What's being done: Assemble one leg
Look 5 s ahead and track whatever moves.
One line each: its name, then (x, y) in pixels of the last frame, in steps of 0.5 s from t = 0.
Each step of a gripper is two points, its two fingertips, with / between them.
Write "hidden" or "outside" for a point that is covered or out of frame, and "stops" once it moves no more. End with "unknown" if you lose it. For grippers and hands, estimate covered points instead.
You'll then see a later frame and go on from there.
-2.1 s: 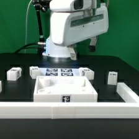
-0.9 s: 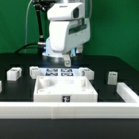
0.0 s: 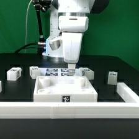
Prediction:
white square tabletop: (64, 89) (64, 89) (64, 89) (64, 89) (64, 89) (72, 91) (91, 94) (96, 95) stops
gripper: (72, 74)/(72, 69) (66, 80)/(67, 74) (64, 86)/(65, 79) (65, 83)/(65, 82) (65, 83)/(65, 82) (74, 83)/(74, 83) (89, 87)/(89, 86) (94, 88)/(94, 87) (95, 91)/(92, 84) (95, 92)/(92, 84) (99, 74)/(98, 68)

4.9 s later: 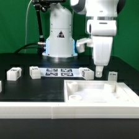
gripper: (98, 78)/(96, 72) (100, 70)/(100, 65) (95, 72)/(106, 68) (96, 73)/(111, 70) (98, 73)/(118, 71) (102, 73)/(123, 73) (102, 73)/(122, 73) (100, 73)/(120, 73) (103, 73)/(123, 74) (102, 77)/(121, 79) (107, 78)/(118, 79)

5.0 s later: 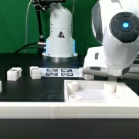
white table leg with tags: (113, 78) (113, 78) (111, 61) (112, 63) (114, 57) (115, 55) (117, 58) (120, 60) (127, 63) (127, 68) (124, 75)
gripper: (107, 78)/(118, 79) (109, 79)/(117, 79) (107, 64)/(116, 64) (109, 66)/(119, 66) (108, 54)/(118, 54) (112, 53)/(123, 52) (112, 53)/(123, 52) (115, 53)/(125, 52) (122, 57)/(133, 56) (121, 61)/(132, 60) (119, 68)/(130, 67)

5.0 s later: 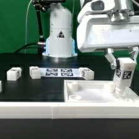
white square tabletop: (96, 95) (96, 94) (97, 95) (93, 94) (93, 94) (93, 94) (93, 94) (93, 94) (94, 94) (95, 94) (97, 94)
white table leg with tags: (124, 75) (124, 80) (125, 84) (120, 84) (121, 85) (121, 85) (121, 85) (121, 85) (121, 85) (122, 85) (122, 85)
gripper: (119, 68)/(130, 67) (118, 75)/(129, 74) (119, 78)/(130, 77) (112, 78)/(127, 77) (107, 79)/(131, 77) (107, 74)/(131, 72) (109, 80)/(133, 77) (110, 79)/(134, 74) (114, 79)/(129, 76) (116, 78)/(127, 76) (117, 78)/(129, 78)

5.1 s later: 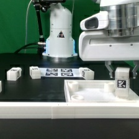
white table leg with tags: (122, 84) (126, 85) (126, 85) (126, 85) (126, 85) (125, 85) (125, 85) stops
gripper: (117, 77)/(130, 78) (125, 78)/(135, 80) (122, 77)/outside (117, 78)/outside (115, 79)/outside (114, 80)/(137, 77) (120, 79)/(130, 78) (120, 79)/(131, 78) (119, 78)/(132, 80) (121, 78)/(131, 80) (116, 78)/(136, 82)

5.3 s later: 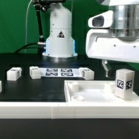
gripper: (113, 77)/outside (113, 77)/outside (113, 81)/(137, 78) (118, 81)/(131, 79) (119, 80)/(131, 80) (118, 80)/(131, 81) (120, 79)/(130, 81) (117, 78)/(132, 82) (111, 78)/(138, 81) (111, 81)/outside (115, 81)/(137, 80)

